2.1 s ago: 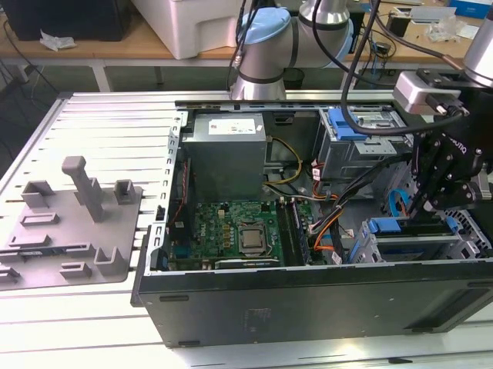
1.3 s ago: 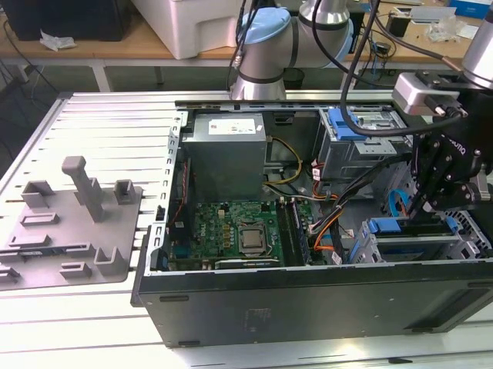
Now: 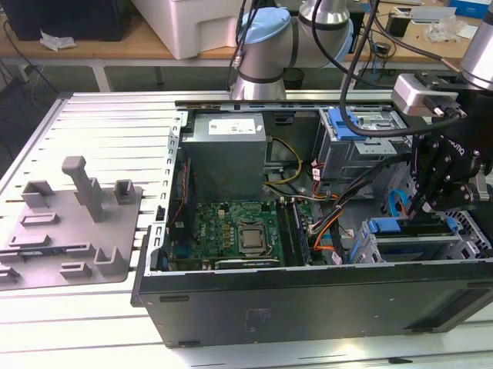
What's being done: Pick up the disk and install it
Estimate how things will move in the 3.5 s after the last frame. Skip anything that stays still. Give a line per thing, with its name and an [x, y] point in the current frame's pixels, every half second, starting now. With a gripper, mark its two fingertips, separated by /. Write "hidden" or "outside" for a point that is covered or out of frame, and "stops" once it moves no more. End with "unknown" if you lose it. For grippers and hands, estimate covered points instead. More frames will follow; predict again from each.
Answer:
gripper: [416, 214]/[418, 217] [416, 214]/[418, 218] [414, 207]/[423, 222] [420, 195]/[430, 210] [422, 189]/[431, 204] [421, 183]/[430, 197] [416, 182]/[425, 196] [414, 188]/[415, 191]

